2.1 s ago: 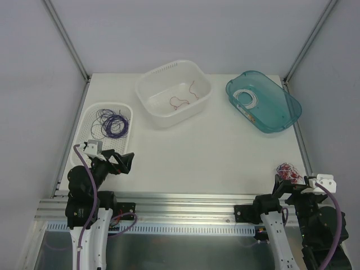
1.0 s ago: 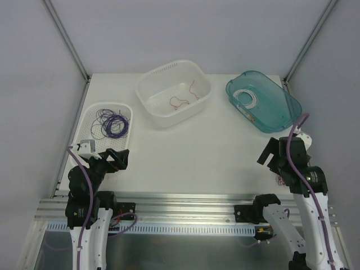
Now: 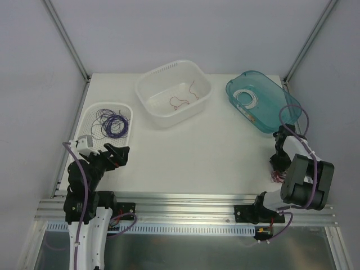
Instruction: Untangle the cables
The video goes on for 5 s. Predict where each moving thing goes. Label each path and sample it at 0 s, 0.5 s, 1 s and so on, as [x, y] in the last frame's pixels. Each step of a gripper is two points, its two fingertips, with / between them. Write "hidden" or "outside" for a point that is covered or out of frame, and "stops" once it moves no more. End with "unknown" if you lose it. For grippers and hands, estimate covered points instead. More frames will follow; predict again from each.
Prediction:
tangled red, purple and white cable bundle: [282, 175] [231, 154] [203, 152] [202, 151] [202, 151] [202, 151] [202, 151] [201, 150] [201, 151] [201, 149] [197, 140]
thin white cable: [282, 175] [231, 154] [203, 152] [202, 151] [202, 151] [202, 151] [202, 151] [201, 149] [201, 150] [201, 148] [198, 138]
thin white cable: [282, 175] [231, 154] [203, 152] [202, 151] [202, 151] [202, 151] [202, 151] [201, 150] [201, 151] [201, 149] [197, 140]
thin white cable: [282, 175] [231, 154] [203, 152] [202, 151] [202, 151] [202, 151] [202, 151] [201, 150] [201, 151] [201, 149] [197, 140]
robot's left gripper: [111, 151]/[128, 146] [135, 144]/[151, 138] [159, 146]/[176, 143] [172, 144]/[188, 141] [170, 150]/[186, 147] [169, 150]/[185, 147] [169, 150]/[185, 148] [170, 150]/[186, 148] [169, 151]/[185, 149] [170, 151]/[185, 149] [180, 144]/[194, 143]
robot's right gripper: [276, 171]/[279, 174] [219, 149]/[219, 149] [196, 147]/[210, 143] [203, 144]/[209, 142] [203, 145]/[207, 145] [203, 146]/[205, 146] [204, 143]/[204, 143] [204, 142]/[204, 142] [199, 145]/[203, 146] [203, 142]/[203, 142] [201, 127]/[201, 127]

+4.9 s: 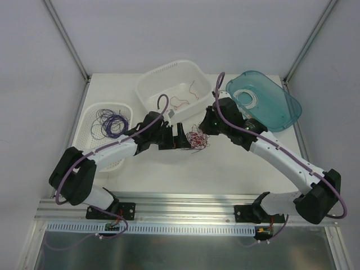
tangled red, purple and white cable bundle: [196, 139] [198, 143] [200, 147] [192, 150] [176, 151] [163, 152] [157, 155] [157, 156] stops
thin white cable: [197, 137] [199, 141] [200, 144] [203, 139] [206, 126] [215, 113] [238, 84] [220, 120] [209, 151] [211, 164] [212, 165]
thin white cable: [196, 139] [198, 143] [200, 147] [192, 149] [177, 150] [165, 151] [158, 153] [159, 155] stops
thin white cable: [196, 139] [198, 143] [200, 147] [192, 150] [176, 151] [163, 152] [157, 155] [157, 156] stops
robot's left gripper: [176, 147]/[191, 146] [185, 144]/[197, 142] [191, 145]/[199, 142] [195, 144]/[195, 144] [169, 147]/[170, 147] [151, 151]/[151, 151] [144, 153]/[145, 153] [145, 154]/[146, 153] [146, 152]/[146, 151] stops
robot's right gripper: [201, 126]/[201, 126] [200, 129]/[200, 129] [197, 131]/[197, 131] [199, 130]/[199, 130] [232, 100]/[232, 100] [271, 78]/[271, 78] [300, 48]/[300, 48] [259, 87]/[259, 87] [226, 133]/[242, 134] [195, 152]/[209, 146] [215, 152]/[229, 153]

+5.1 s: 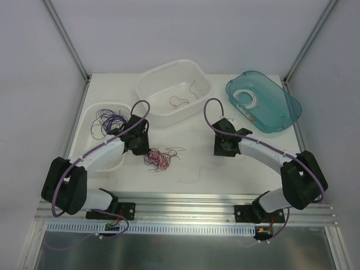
tangled red, purple and white cable bundle: [159, 159] [161, 160] [164, 162] [167, 162] [171, 158] [177, 154] [180, 155] [180, 157] [180, 159] [178, 159] [172, 157]
thin white cable: [212, 165] [227, 146] [250, 111] [261, 97] [267, 99] [266, 110] stops
thin white cable: [161, 157] [163, 158] [165, 160] [169, 160] [173, 156] [179, 151] [182, 152] [183, 154] [185, 153] [200, 136] [215, 118]
thin white cable: [159, 159] [161, 160] [164, 162] [167, 162] [171, 158] [177, 154] [180, 155] [180, 157] [180, 159] [178, 159] [173, 155]
robot's left gripper: [149, 153]/[149, 153] [151, 155]/[151, 154] [154, 156]/[155, 156] [158, 155]/[159, 155] [163, 151]/[163, 151] [169, 146]/[170, 146] [174, 146]/[174, 146] [172, 150]/[173, 149] [172, 151]/[173, 151] [169, 154]/[171, 153] [158, 154]/[162, 153]
robot's right gripper: [218, 153]/[225, 154] [231, 123]/[231, 123] [277, 77]/[277, 77] [284, 72]/[284, 72] [285, 75]/[285, 75] [250, 97]/[264, 101] [195, 146]/[205, 143] [189, 141]/[197, 139] [194, 140]/[194, 140] [220, 101]/[220, 101] [263, 74]/[263, 74]

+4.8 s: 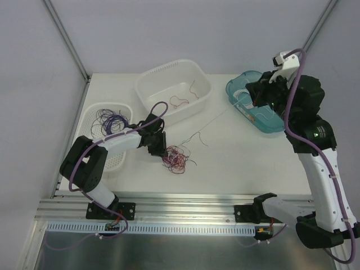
tangled red, purple and white cable bundle: [175, 159] [165, 152] [164, 150] [165, 150] [165, 150] [165, 150] [171, 146] [194, 147] [213, 148] [224, 151] [229, 152]
thin white cable: [211, 123] [223, 110] [206, 131] [196, 131] [196, 130] [196, 130] [195, 127] [181, 122] [163, 119] [140, 116] [140, 114]
thin white cable: [175, 158] [167, 150] [166, 148] [166, 148] [166, 148] [166, 148] [172, 144] [196, 141] [215, 138] [226, 136] [231, 136]
robot's left gripper: [164, 155]/[167, 155] [149, 149]/[154, 148] [150, 143]/[160, 142] [163, 137]/[175, 141] [173, 139]/[179, 142] [176, 141]/[177, 141] [180, 133]/[181, 134] [164, 102]/[165, 102] [133, 86]/[134, 86] [110, 79]/[110, 79] [145, 94]/[146, 94]
robot's right gripper: [248, 84]/[248, 84] [282, 64]/[282, 64] [229, 126]/[239, 126] [214, 132]/[226, 131] [201, 138]/[213, 140] [189, 138]/[198, 141] [175, 143]/[182, 145] [199, 149]/[200, 149] [225, 150]/[226, 151] [243, 153]/[246, 155] [224, 131]/[238, 131]

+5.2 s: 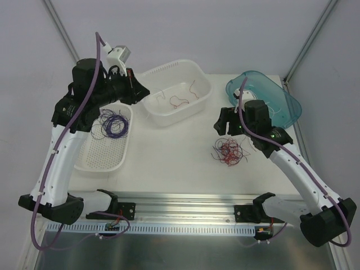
thin white cable: [149, 113] [150, 86] [173, 118] [184, 125] [186, 125] [186, 124] [185, 122] [185, 121] [200, 108] [215, 94] [236, 83]
robot's left gripper: [149, 90]/[149, 90] [148, 64]/[148, 65] [169, 88]/[170, 89] [182, 104]/[182, 105] [184, 103]/[184, 104] [184, 103]/[184, 103] [183, 101]/[183, 101] [184, 100]/[184, 100] [184, 99]/[184, 99] [173, 110]/[185, 115] [164, 123]/[180, 130]
robot's right gripper: [215, 126]/[229, 123] [206, 119]/[222, 113] [197, 121]/[210, 111] [189, 123]/[200, 112] [184, 125]/[191, 116] [181, 128]/[188, 121] [186, 123]/[196, 116] [185, 120]/[194, 112] [192, 114]/[192, 114] [210, 99]/[210, 99] [253, 64]/[253, 64]

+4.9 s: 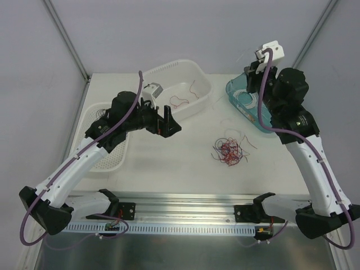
tangled red, purple and white cable bundle: [229, 152] [229, 152] [229, 152] [229, 152] [229, 152] [229, 152] [228, 153] [225, 143] stops
thin white cable: [233, 82] [257, 87] [262, 101] [261, 108] hidden hidden hidden [260, 110] [260, 110] [260, 110] hidden
thin white cable: [231, 136] [231, 136] [231, 136] [231, 136] [231, 136] [231, 136] [227, 137] [228, 100] [227, 82] [227, 81] [223, 85]
robot's left gripper: [165, 120]/[181, 127] [160, 134]/[177, 141] [161, 137]/[177, 143] [162, 140]/[179, 145] [165, 142]/[181, 147] [165, 144]/[181, 149] [165, 146]/[181, 150] [168, 145]/[184, 150] [180, 135]/[194, 141] [203, 130]/[216, 139] [213, 120]/[227, 129]
robot's right gripper: [246, 68]/[246, 68] [280, 45]/[280, 45] [278, 80]/[278, 80] [264, 101]/[279, 105] [235, 112]/[248, 112] [230, 130]/[241, 130] [231, 130]/[231, 130] [235, 93]/[235, 93] [236, 79]/[236, 79] [234, 77]/[234, 77] [225, 85]/[225, 85]

